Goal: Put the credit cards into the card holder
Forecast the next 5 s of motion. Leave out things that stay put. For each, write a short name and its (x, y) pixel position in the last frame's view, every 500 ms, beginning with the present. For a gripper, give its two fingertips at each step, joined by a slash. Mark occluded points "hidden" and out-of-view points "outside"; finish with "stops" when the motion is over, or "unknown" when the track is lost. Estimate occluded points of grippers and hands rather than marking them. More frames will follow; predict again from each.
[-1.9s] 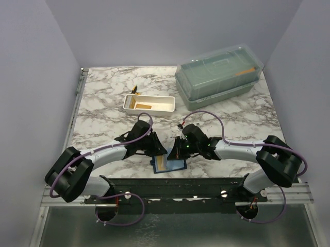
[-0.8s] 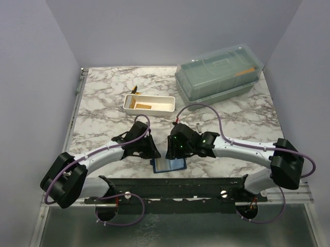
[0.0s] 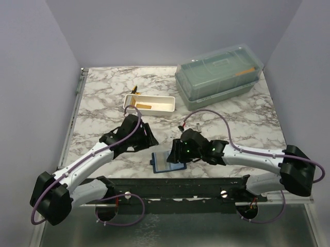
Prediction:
white rectangular tray: (149, 104) (149, 104) (149, 104) (149, 104) (149, 104) (149, 104) (148, 104) (146, 104) (145, 104) (143, 104) (142, 103)
robot's left gripper: (149, 146)/(158, 143) (137, 101)/(153, 97) (131, 99)/(143, 99) (129, 103)/(139, 103) (128, 103)/(138, 104) (122, 100)/(136, 102) (117, 101)/(129, 101) (119, 102)/(127, 103) (121, 101)/(125, 101) (124, 100)/(124, 100) (128, 92)/(128, 92)
robot's right gripper: (168, 160)/(173, 159) (176, 156)/(182, 156) (180, 156)/(186, 156) (180, 157)/(186, 157) (179, 157)/(185, 157) (177, 158)/(183, 158) (177, 157)/(183, 157) stops

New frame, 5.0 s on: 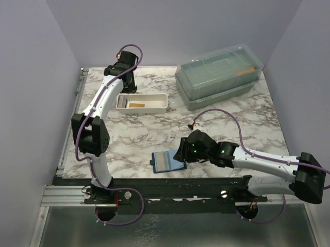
gold credit card: hidden (159, 116) (169, 127) (170, 127) (179, 140) (178, 156) (176, 161) (175, 163) (173, 162) (170, 160) (169, 158)
robot's left gripper: (129, 92)/(129, 92) (154, 110)/(154, 110) (165, 124)/(165, 124) (166, 125)/(166, 125) (161, 135)/(167, 130) (151, 161)/(161, 156) (151, 164)/(159, 162) stops
robot's right gripper: (175, 157)/(180, 157) (169, 148)/(175, 147) (168, 135)/(172, 135) (174, 132)/(174, 132) (183, 141)/(183, 141) (180, 162)/(180, 162) (180, 164)/(180, 164) (180, 166)/(180, 166) (177, 165)/(177, 165) (174, 161)/(174, 161) (172, 161)/(172, 161)

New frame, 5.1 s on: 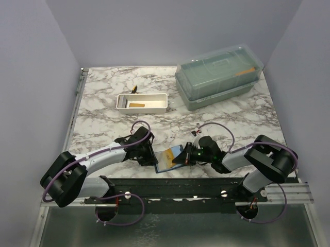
blue card holder: (170, 159) (171, 159) (171, 159) (171, 160) (172, 160) (170, 160) (172, 160) (173, 159) (176, 160) (179, 160) (181, 161)
robot's left gripper: (154, 164)/(158, 162) (155, 163)/(158, 162) (155, 163)/(158, 162) (155, 163)/(158, 162) (152, 161)/(158, 159) (152, 160)/(157, 158) (153, 159)/(155, 158) (159, 155)/(159, 155) (167, 156)/(167, 156) (173, 153)/(173, 153) (175, 153)/(175, 153)
robot's right gripper: (173, 161)/(173, 161) (172, 160)/(175, 161) (173, 159)/(177, 159) (165, 159)/(169, 159) (165, 160)/(170, 160) (172, 156)/(178, 155) (187, 158)/(196, 160) (183, 159)/(189, 161) (180, 155)/(186, 157) (175, 158)/(180, 159) (179, 155)/(185, 157)

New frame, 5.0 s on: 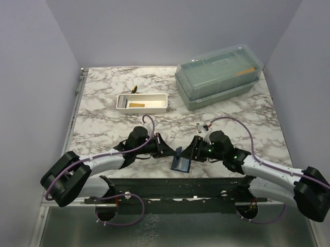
robot's left gripper: (176, 153)/(176, 153) (187, 159)/(187, 159) (186, 164)/(191, 162) (183, 162)/(185, 162) (184, 167)/(184, 167) (183, 166)/(184, 166) (183, 166)/(183, 166) (183, 166)/(183, 166) (183, 166)/(183, 166) (182, 165)/(182, 165) (180, 164)/(181, 164)
robot's right gripper: (180, 154)/(186, 157) (195, 153)/(202, 157) (194, 156)/(202, 159) (188, 160)/(196, 162) (183, 162)/(190, 163) (184, 165)/(191, 166) (186, 166)/(193, 167) (187, 172)/(191, 173) (192, 173)/(192, 173) (194, 168)/(197, 169) (185, 163)/(192, 163)

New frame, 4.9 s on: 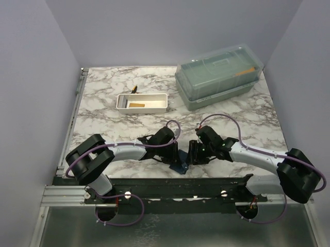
blue card holder: (180, 162) (179, 161) (178, 161) (176, 160) (177, 159) (178, 158) hidden hidden (164, 161) (167, 161) (168, 161)
robot's left gripper: (181, 164)/(181, 164) (179, 163)/(179, 163) (178, 163)/(178, 163) (176, 162)/(178, 162) (163, 156)/(172, 155) (175, 159)/(177, 158) (171, 146)/(172, 146) (154, 140)/(155, 140) (164, 157)/(167, 159) (170, 158)/(185, 162) (156, 153)/(164, 153)
robot's right gripper: (185, 163)/(192, 163) (189, 159)/(197, 160) (182, 162)/(188, 162) (184, 165)/(184, 165) (183, 164)/(183, 164) (183, 164)/(183, 164) (185, 159)/(192, 159) (186, 148)/(195, 151) (194, 151)/(202, 156) (192, 152)/(200, 155) (173, 154)/(174, 154)

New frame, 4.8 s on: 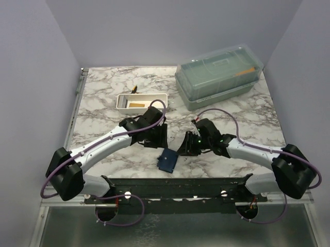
robot's left gripper: (159, 148)/(168, 148) (157, 154)/(163, 154) (158, 156)/(162, 157) (159, 157)/(161, 157) (161, 157)/(161, 157) (165, 158)/(165, 158) (166, 159)/(166, 159) (167, 159)/(167, 159) (167, 157)/(167, 157) (167, 158)/(167, 158) (169, 158)/(169, 158)
robot's right gripper: (177, 153)/(180, 154) (170, 156)/(170, 156) (169, 156)/(170, 156) (169, 156)/(169, 156) (168, 157)/(168, 157) (168, 156)/(168, 156) (168, 156)/(168, 156) (168, 156)/(168, 156) (167, 156)/(167, 156) (167, 156)/(167, 156) (170, 155)/(170, 155)

